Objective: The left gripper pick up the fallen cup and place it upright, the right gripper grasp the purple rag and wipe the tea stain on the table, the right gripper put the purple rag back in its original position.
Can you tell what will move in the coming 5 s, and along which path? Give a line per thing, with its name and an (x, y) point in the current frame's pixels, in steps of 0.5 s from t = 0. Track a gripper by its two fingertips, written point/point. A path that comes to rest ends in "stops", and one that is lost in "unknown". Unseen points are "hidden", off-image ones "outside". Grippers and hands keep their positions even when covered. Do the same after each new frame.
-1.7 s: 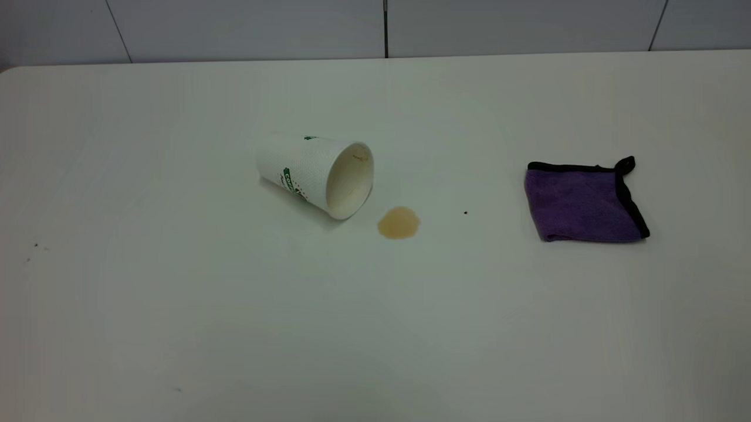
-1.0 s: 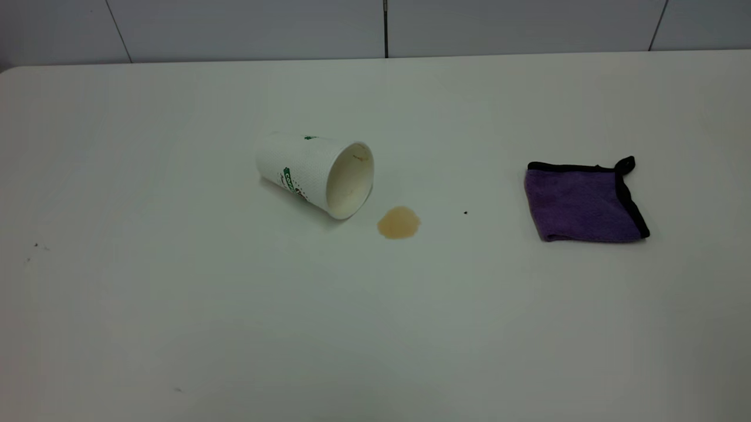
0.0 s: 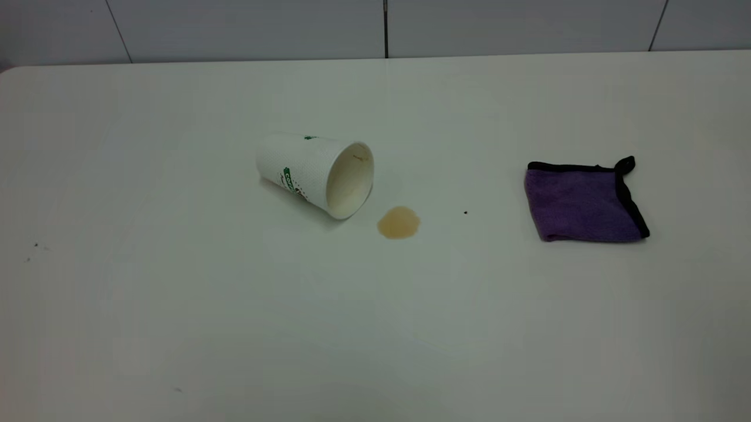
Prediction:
white paper cup: (317, 176) (317, 176) (317, 176) (317, 176) (317, 176) (317, 176) (317, 176) (317, 176) (316, 176) (313, 175) (305, 155)
robot's left gripper: outside outside outside (58, 124)/(106, 147) (240, 99)/(280, 125) (331, 103)/(365, 132) (335, 98)/(368, 127) (330, 126)/(360, 156) (316, 137)/(344, 167) (312, 140)/(327, 157) (296, 117)/(296, 117)

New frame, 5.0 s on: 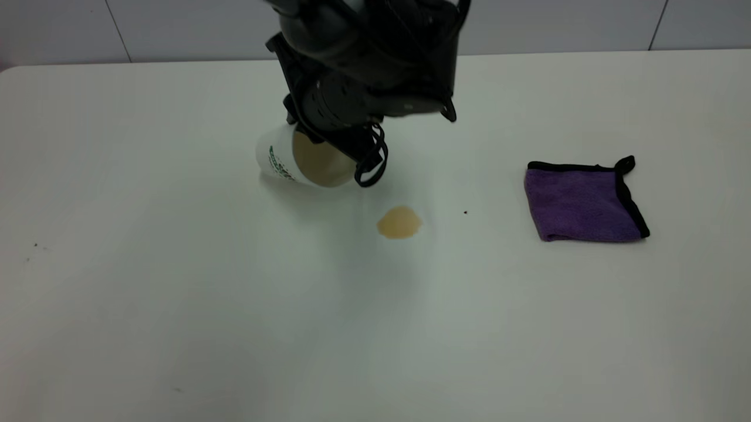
white paper cup: (305, 155) (293, 144) (281, 134) (278, 148) (277, 161) stops
robot's left gripper: (296, 117)/(296, 117) (253, 97)/(253, 97) (259, 110)/(259, 110) (259, 127)/(259, 127) (258, 139)/(260, 140) (248, 114)/(271, 122) outside outside outside outside outside

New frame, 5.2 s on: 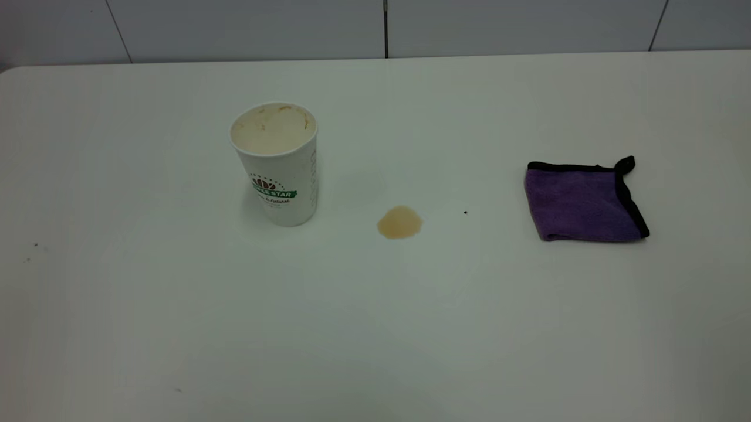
purple rag with black trim: (584, 203) (584, 203) (584, 203) (584, 203) (584, 203) (584, 203) (584, 203) (584, 203) (581, 203) (574, 204) (482, 203)
robot's right gripper: outside outside outside outside outside outside (592, 108)/(644, 105) (546, 173)/(589, 165) (538, 180)/(579, 169) (551, 181)/(555, 180) (447, 169)/(449, 168)

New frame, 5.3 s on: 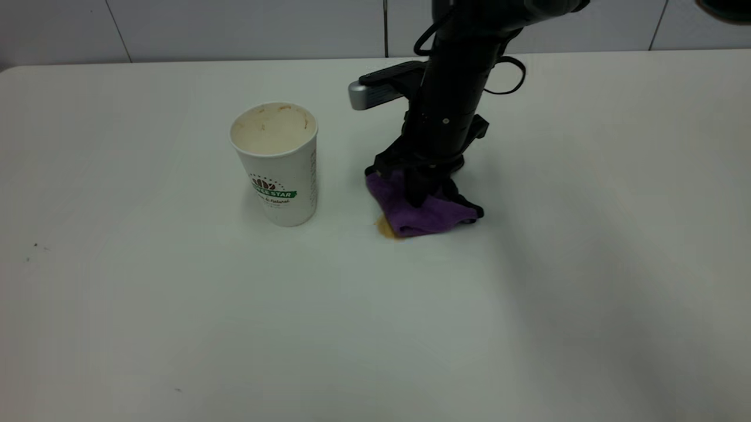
white paper cup: (277, 162) (268, 168) (259, 174) stops
purple rag with black trim: (421, 203) (412, 225) (402, 247) (425, 237) (524, 203) (590, 184) stops
robot's right gripper: (396, 181)/(399, 180) (351, 233)/(353, 232) (365, 245)/(367, 243) (394, 230)/(397, 228) (498, 181)/(501, 180) (573, 169)/(584, 168) (550, 137)/(586, 137) outside outside outside outside

